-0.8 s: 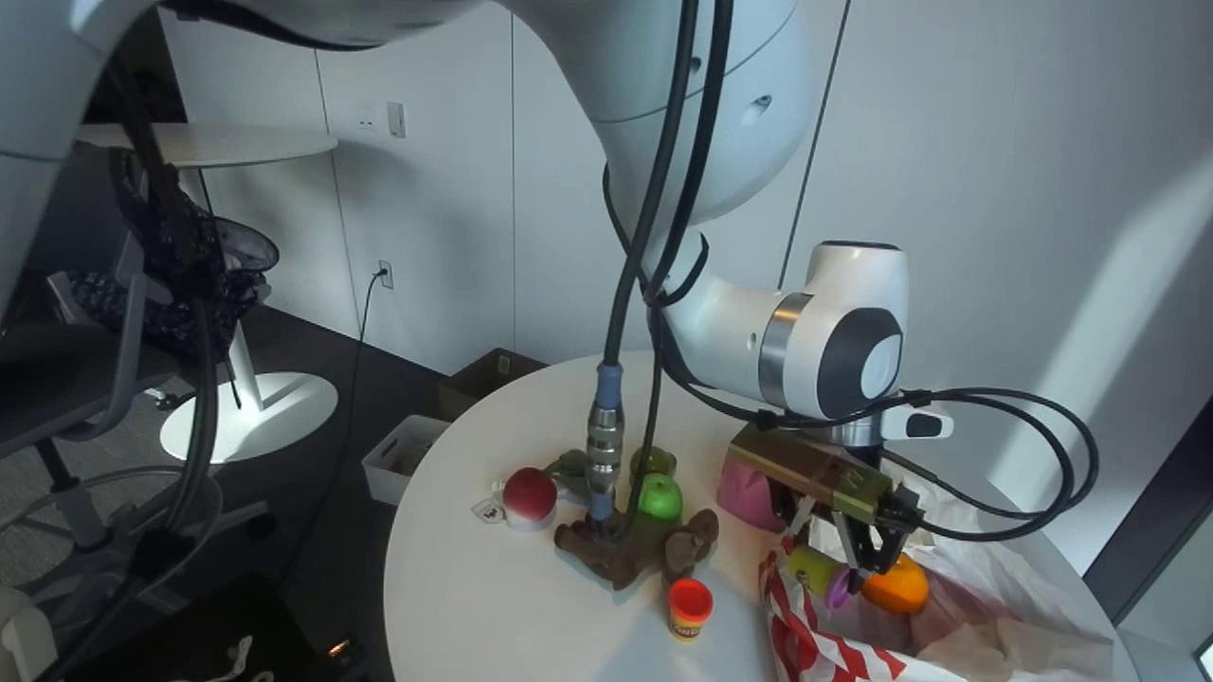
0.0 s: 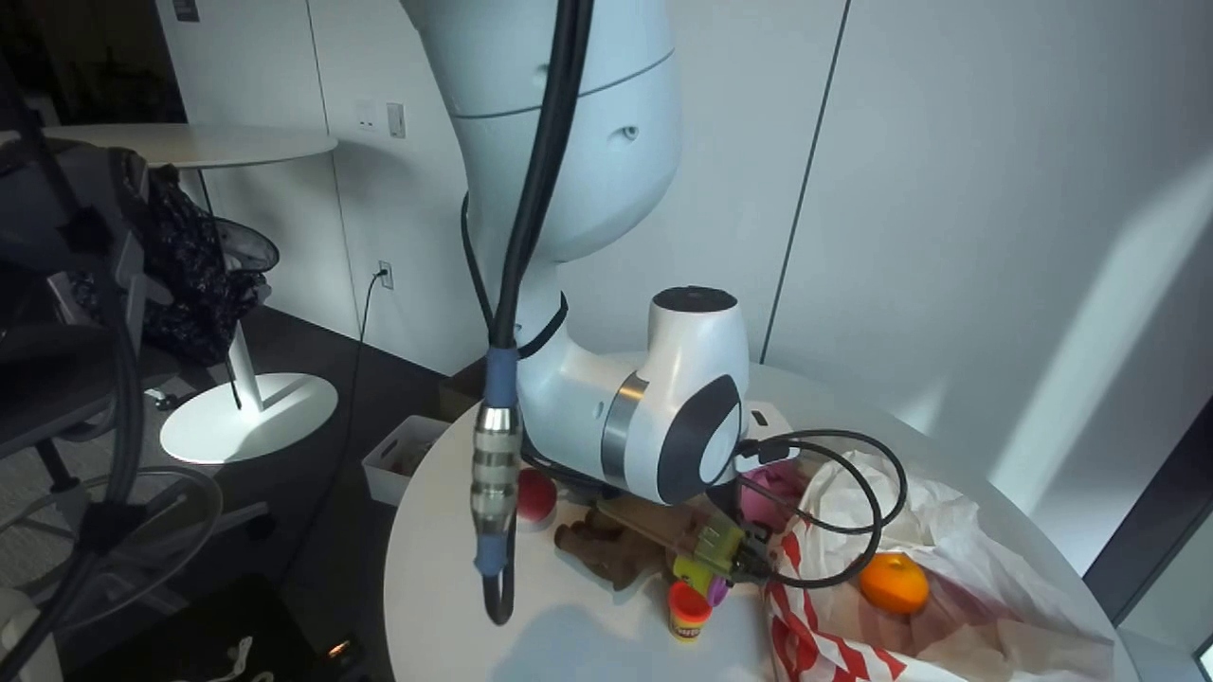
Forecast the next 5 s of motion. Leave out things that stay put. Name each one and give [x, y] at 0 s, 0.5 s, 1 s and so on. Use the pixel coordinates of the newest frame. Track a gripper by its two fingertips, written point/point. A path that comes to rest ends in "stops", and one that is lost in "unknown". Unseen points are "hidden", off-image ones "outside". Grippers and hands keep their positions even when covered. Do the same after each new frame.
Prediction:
yellow Play-Doh tub with purple lid: [701, 576] [717, 590] [734, 604] stops
orange fruit: [893, 582] [893, 582] [893, 582] [893, 582] [893, 582] [899, 585] [924, 593] [933, 594] [936, 578] [855, 520] [762, 457]
white and red plastic bag: [921, 593] [921, 593] [921, 593] [921, 593] [921, 593] [925, 593] [942, 595] stops
gripper: [730, 578]/[686, 556] [748, 570]/[705, 553] [761, 590]/[697, 568] [845, 589]/[776, 555] [907, 612]/[839, 570] [926, 605]/[861, 569] [962, 610]/[894, 573] [969, 617]/[909, 583] [977, 605]/[914, 573] [919, 522]/[853, 498] [798, 469]/[737, 453]

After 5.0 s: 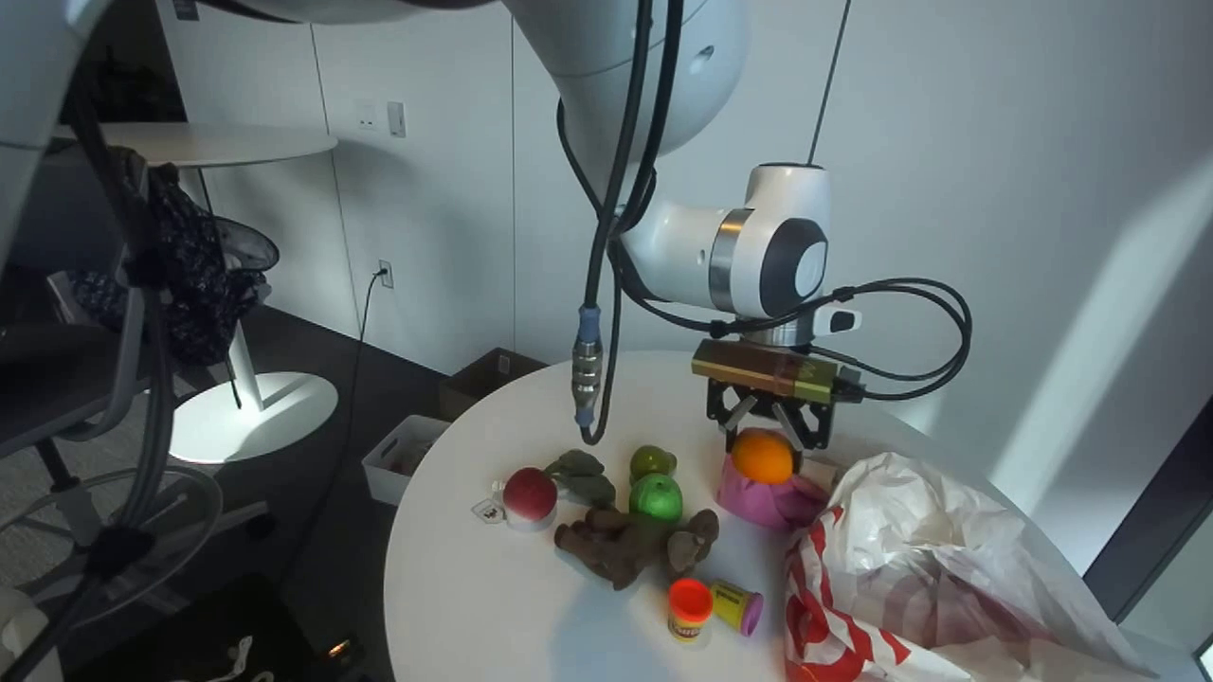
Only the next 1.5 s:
orange fruit: [762, 457] [703, 450] [707, 446] [711, 475]
gripper: [798, 469]/[737, 453] [731, 456]/[678, 449] [735, 450]/[686, 445] [736, 484]/[688, 478]

